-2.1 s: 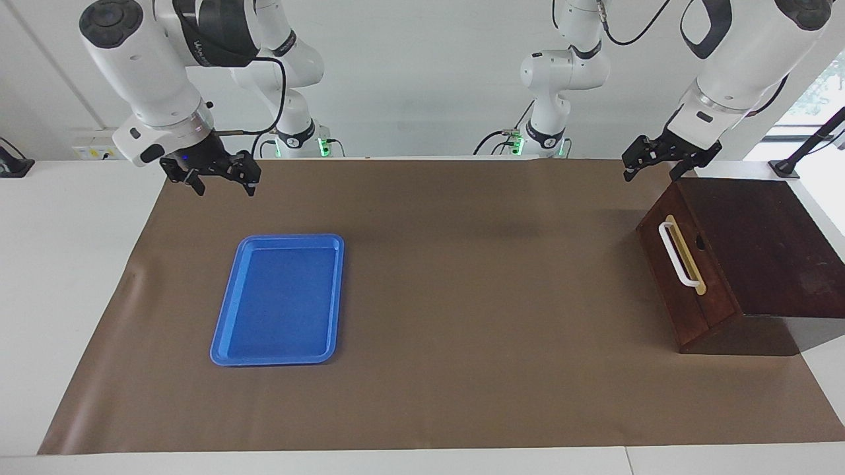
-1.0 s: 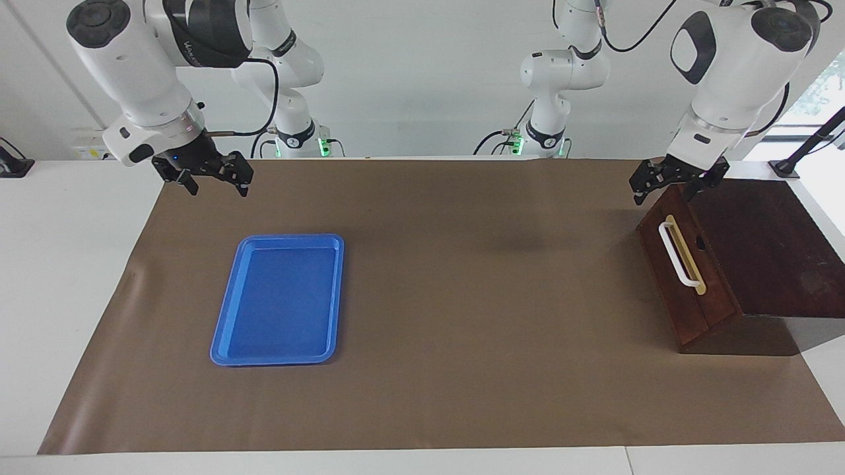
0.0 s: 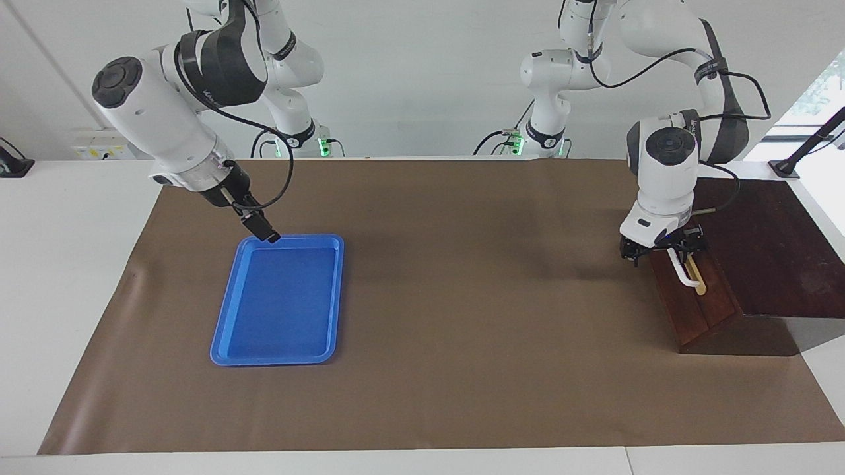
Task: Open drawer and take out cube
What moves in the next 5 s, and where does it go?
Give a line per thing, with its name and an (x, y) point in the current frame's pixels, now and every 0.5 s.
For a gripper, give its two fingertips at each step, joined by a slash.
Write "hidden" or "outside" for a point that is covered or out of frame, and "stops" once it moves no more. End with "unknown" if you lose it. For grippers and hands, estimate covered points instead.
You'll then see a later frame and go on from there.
yellow cube: hidden hidden (676, 260) (665, 260) (654, 260) stops
wooden drawer with white handle: (731, 260) (731, 260) (708, 260) (681, 260) (671, 260) stops
robot's left gripper: (639, 265)/(683, 261) (638, 270)/(681, 266) (610, 281)/(651, 274) (577, 281)/(617, 275) (568, 280)/(608, 274) (575, 273)/(616, 265) (590, 253)/(632, 240) (662, 264)/(677, 233) (697, 280)/(685, 243) (681, 278)/(666, 243) (672, 277)/(657, 242)
robot's right gripper: (259, 211)/(276, 239) (313, 208)/(316, 243) (354, 213)/(355, 249) (361, 213)/(363, 249) (367, 213)/(369, 249) (367, 213)/(368, 249) (365, 214)/(366, 250) (365, 214)/(367, 250) (366, 214)/(367, 250) (366, 213)/(367, 250) (378, 209)/(384, 244)

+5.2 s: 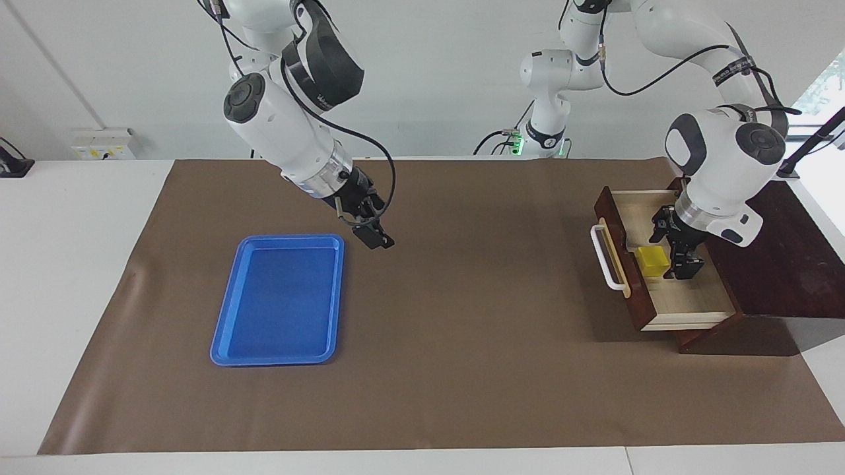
yellow cube: (651, 261) (652, 261) (646, 248) (594, 237) (536, 228) (505, 222) (494, 221) stops
robot's left gripper: (670, 277)/(656, 244) (667, 274)/(658, 255) (677, 257)/(666, 236) (602, 249)/(591, 228) (550, 237)/(539, 217) (516, 229)/(506, 210) (510, 232)/(500, 213) stops
robot's right gripper: (383, 210)/(389, 245) (401, 217)/(410, 252) (402, 220)/(412, 255) (405, 220)/(415, 255) (424, 217)/(437, 251) (431, 226)/(445, 260) (438, 230)/(451, 264) (445, 218)/(462, 251) (463, 208)/(479, 240) (469, 209)/(485, 241) (472, 209)/(488, 240)

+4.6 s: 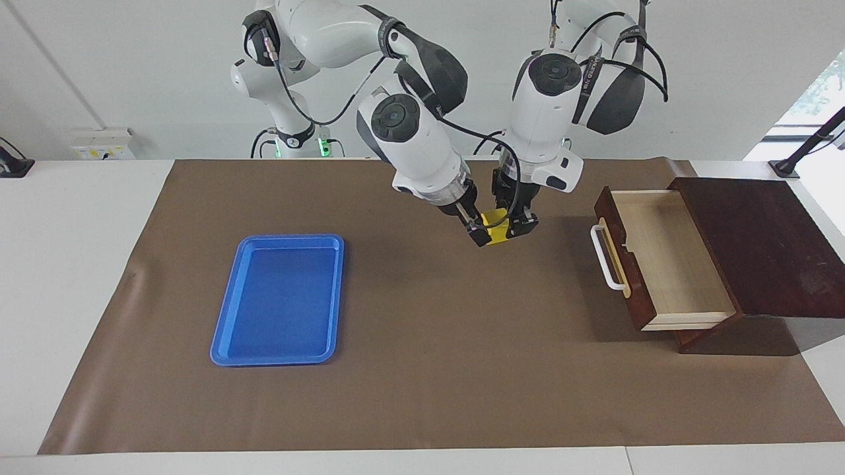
yellow cube: (495, 226) (496, 226) (497, 226) (498, 226) (499, 227) (489, 233) (421, 264) (321, 302) (289, 287) (307, 275) (314, 267)
wooden drawer with white handle: (668, 260) (668, 260) (668, 260) (668, 260) (668, 260) (668, 260) (668, 260) (668, 260) (689, 260) (720, 260) (729, 260)
robot's left gripper: (511, 236)/(501, 217) (511, 237)/(500, 218) (510, 237)/(500, 218) (510, 236)/(500, 218) (512, 237)/(502, 218) (549, 252)/(528, 219) (594, 264)/(576, 230) (625, 270)/(609, 236) (655, 271)/(641, 236) (692, 267)/(678, 233) (703, 266)/(689, 232)
robot's right gripper: (470, 210)/(486, 240) (472, 209)/(488, 240) (477, 211)/(493, 242) (482, 217)/(493, 240) (485, 221)/(495, 240) (483, 222)/(493, 242) (410, 260)/(417, 281) (315, 294)/(314, 317) (281, 281)/(279, 302) (300, 267)/(298, 287) (317, 258)/(317, 276)

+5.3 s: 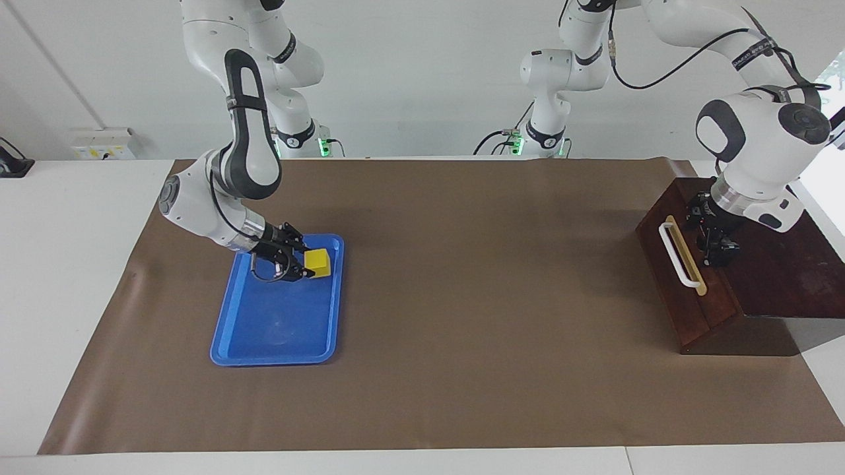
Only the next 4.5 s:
robot's left gripper: (703, 265)/(689, 232) (691, 264)/(680, 229) (652, 231)/(662, 201) (633, 199)/(668, 186) (612, 188)/(653, 182) (619, 188)/(660, 183) (618, 188)/(660, 182) (618, 188)/(660, 182) (621, 187)/(662, 182) (625, 187)/(666, 181)
robot's right gripper: (312, 257)/(313, 275) (309, 261)/(307, 279) (311, 258)/(308, 276) (315, 251)/(313, 268) (313, 250)/(309, 272) (310, 246)/(305, 274) (263, 207)/(279, 233) (211, 185)/(254, 192) (197, 171)/(244, 175) (173, 179)/(220, 183)

